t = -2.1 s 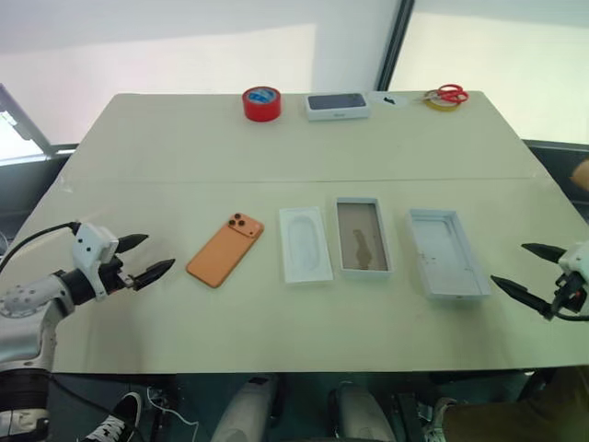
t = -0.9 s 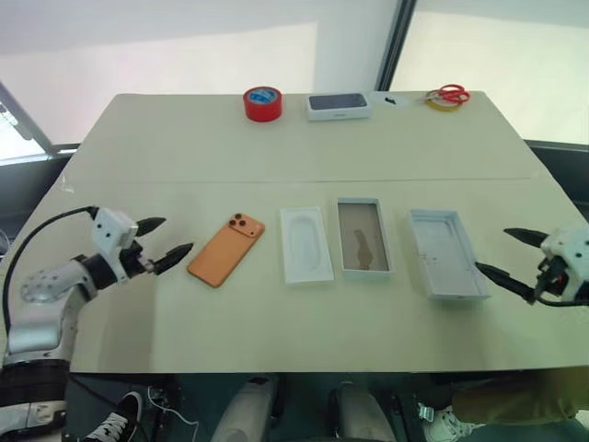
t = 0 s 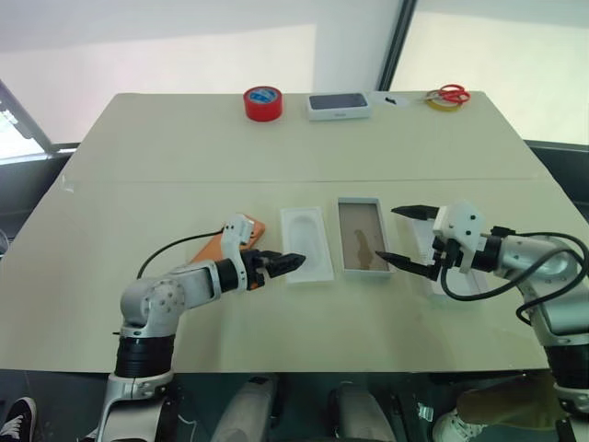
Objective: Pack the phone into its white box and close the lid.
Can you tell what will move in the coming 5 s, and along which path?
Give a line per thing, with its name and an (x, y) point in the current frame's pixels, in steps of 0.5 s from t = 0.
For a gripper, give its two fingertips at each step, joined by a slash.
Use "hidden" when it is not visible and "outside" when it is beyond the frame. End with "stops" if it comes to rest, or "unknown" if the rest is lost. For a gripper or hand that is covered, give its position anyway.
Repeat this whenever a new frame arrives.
white insert tray: (306, 244) (309, 243) (312, 242) (306, 229) (300, 208) (306, 202) (310, 219) (327, 235) stops
white box base with brown interior: (363, 237) (364, 237) (366, 237) (366, 238) (358, 240) (325, 245) stops
left gripper: (300, 257)/(306, 257) (299, 255)/(304, 253) (298, 254)/(301, 253) (288, 242)/(290, 241) (283, 225)/(285, 224) (288, 219)/(291, 218) (293, 233)/(296, 232) (310, 246)/(312, 245) (307, 247)/(311, 245) (293, 238)/(301, 239) (254, 219)/(268, 238)
right gripper: (390, 210)/(374, 251) (390, 222)/(377, 263) (389, 236)/(381, 279) (377, 253)/(373, 284) (353, 274)/(351, 281) (327, 270)/(325, 283) (369, 238)/(362, 273) (380, 216)/(368, 249) (378, 216)/(366, 249) (363, 220)/(353, 246) (317, 241)/(318, 243)

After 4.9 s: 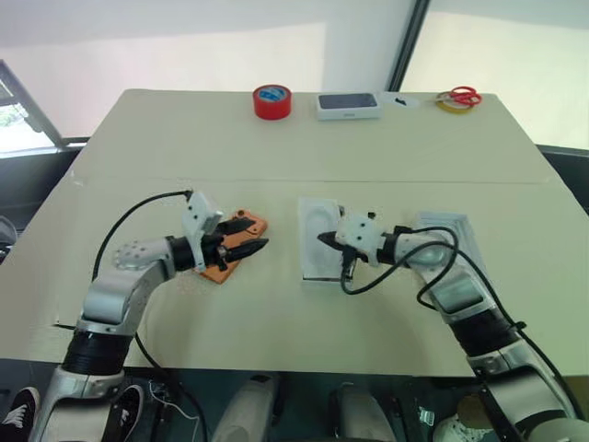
orange phone: (231, 248) (228, 248) (223, 249) (220, 249) (221, 250) (228, 254) (232, 256) (233, 254) (234, 248) (247, 231) (251, 229)
white box lid with phone picture: (457, 258) (454, 257) (449, 255) (444, 253) (444, 253) (444, 254) (445, 255) (444, 255) (444, 254) (441, 252) (446, 254)
left gripper: (256, 221)/(270, 239) (246, 213)/(260, 232) (227, 209)/(243, 222) (206, 221)/(219, 228) (207, 234)/(222, 242) (213, 248)/(230, 252) (227, 259)/(240, 259) (242, 267)/(247, 267) (245, 262)/(248, 262) (259, 245)/(261, 244) (263, 244)/(266, 243)
right gripper: (317, 236)/(318, 238) (319, 263)/(319, 265) (304, 221)/(304, 223) (272, 222)/(273, 224) (262, 237)/(262, 240) (256, 246)/(256, 250) (258, 247)/(258, 250) (258, 246)/(258, 250) (257, 245)/(257, 248) (311, 260)/(317, 305) (322, 270)/(324, 293)

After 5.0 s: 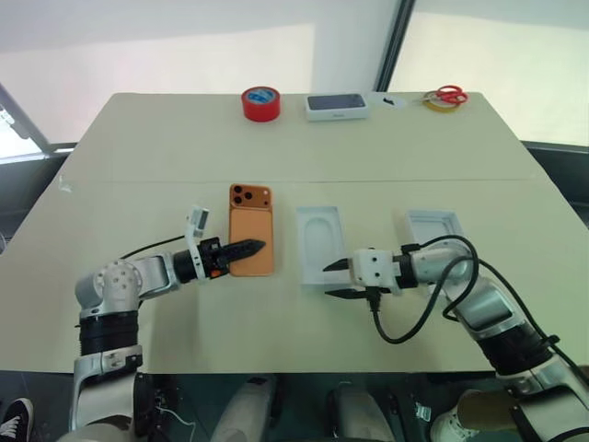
orange phone: (251, 229) (253, 229) (256, 226) (262, 224) (273, 231) (288, 235) (293, 241) (302, 241) (314, 241) (364, 250) (373, 252)
white insert tray: (321, 245) (318, 244) (304, 241) (294, 241) (294, 241) (291, 241) (293, 242) (302, 243) (314, 243) (364, 252) (373, 253)
white box base with brown interior: (321, 248) (318, 247) (304, 244) (294, 244) (294, 244) (291, 244) (294, 244) (303, 244) (315, 245) (365, 253) (374, 255)
white box lid with phone picture: (446, 254) (446, 254) (446, 254) (446, 254) (446, 254) (444, 253) (446, 254) (454, 257) (464, 262) (468, 264) (463, 262)
left gripper: (263, 244)/(266, 243) (266, 243)/(269, 242) (269, 240)/(272, 239) (274, 237)/(277, 236) (286, 242)/(289, 241) (295, 241)/(305, 238) (277, 240)/(284, 238) (277, 240)/(282, 239) (288, 243)/(290, 246) (336, 252)/(337, 254) (341, 250)/(342, 252)
right gripper: (322, 270)/(324, 293) (322, 277)/(322, 287) (308, 271)/(307, 282) (305, 247)/(303, 289) (341, 218)/(334, 255) (338, 217)/(331, 254) (334, 224)/(330, 245) (335, 232)/(335, 238) (337, 236)/(337, 239) (388, 250)/(389, 255) (403, 257)/(403, 261)

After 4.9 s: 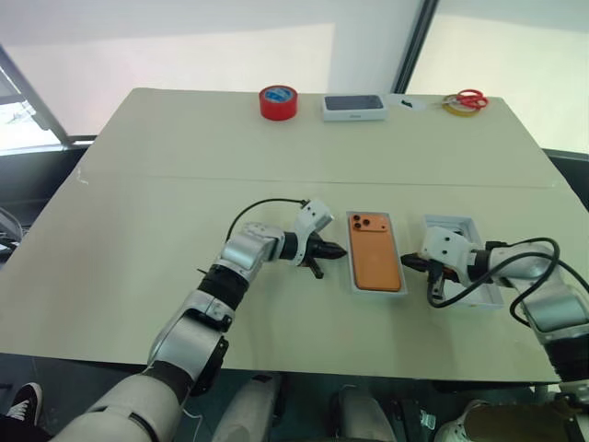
orange phone: (374, 252) (369, 250) (367, 250) (367, 250) (369, 250) (362, 248) (362, 247) (361, 247) (361, 247) (365, 247) (367, 248)
white insert tray: (374, 253) (370, 251) (368, 250) (368, 250) (369, 250) (362, 248) (362, 248) (361, 248) (361, 248) (365, 248) (367, 249)
white box base with brown interior: (375, 255) (370, 253) (368, 252) (368, 252) (370, 252) (363, 250) (362, 250) (361, 250) (362, 250) (366, 250) (367, 250)
white box lid with phone picture: (462, 262) (467, 262) (473, 262) (470, 262) (474, 262) (455, 247) (390, 200) (326, 213) (316, 240) (342, 241) (352, 249)
left gripper: (346, 251)/(348, 253) (319, 246)/(321, 249) (273, 234)/(287, 263) (259, 228)/(266, 268) (264, 237)/(271, 279) (269, 247)/(273, 265) (276, 241)/(278, 246) (289, 238)/(290, 240) (304, 250)/(306, 253) (334, 250)/(336, 252) (336, 250)/(338, 252)
right gripper: (400, 257)/(400, 261) (415, 259)/(413, 265) (435, 218)/(410, 252) (438, 260)/(421, 268) (424, 279)/(412, 279) (421, 259)/(415, 259) (372, 212)/(369, 212) (318, 225)/(315, 224) (310, 244)/(307, 242) (345, 236)/(340, 234) (381, 233)/(377, 231)

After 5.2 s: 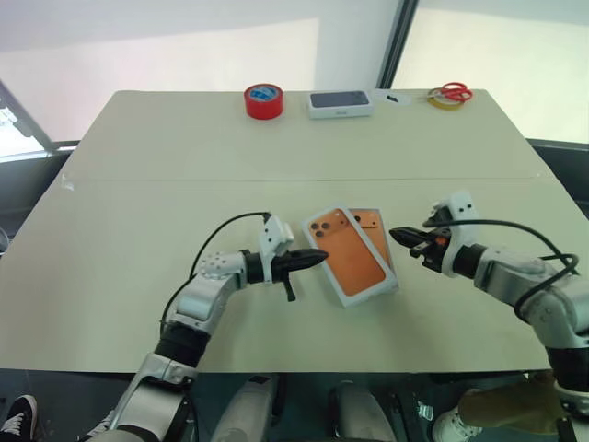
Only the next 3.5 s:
white box base with brown interior: (367, 250) (369, 251) (376, 251) (378, 251) (380, 251) (380, 252) (376, 254) (371, 251)
white box lid with phone picture: (350, 254) (352, 254) (363, 251) (374, 244) (379, 246) (380, 248) (376, 251) (371, 249)
left gripper: (328, 253)/(329, 255) (309, 278)/(310, 281) (334, 260)/(335, 262) (343, 247)/(345, 250) (345, 241)/(347, 243) (353, 228)/(355, 230) (337, 235)/(342, 243) (266, 208)/(284, 237)
right gripper: (391, 232)/(388, 231) (384, 234)/(382, 236) (386, 236)/(385, 239) (400, 232)/(399, 235) (405, 224)/(404, 227) (400, 216)/(398, 218) (388, 251)/(384, 260) (388, 234)/(372, 269)

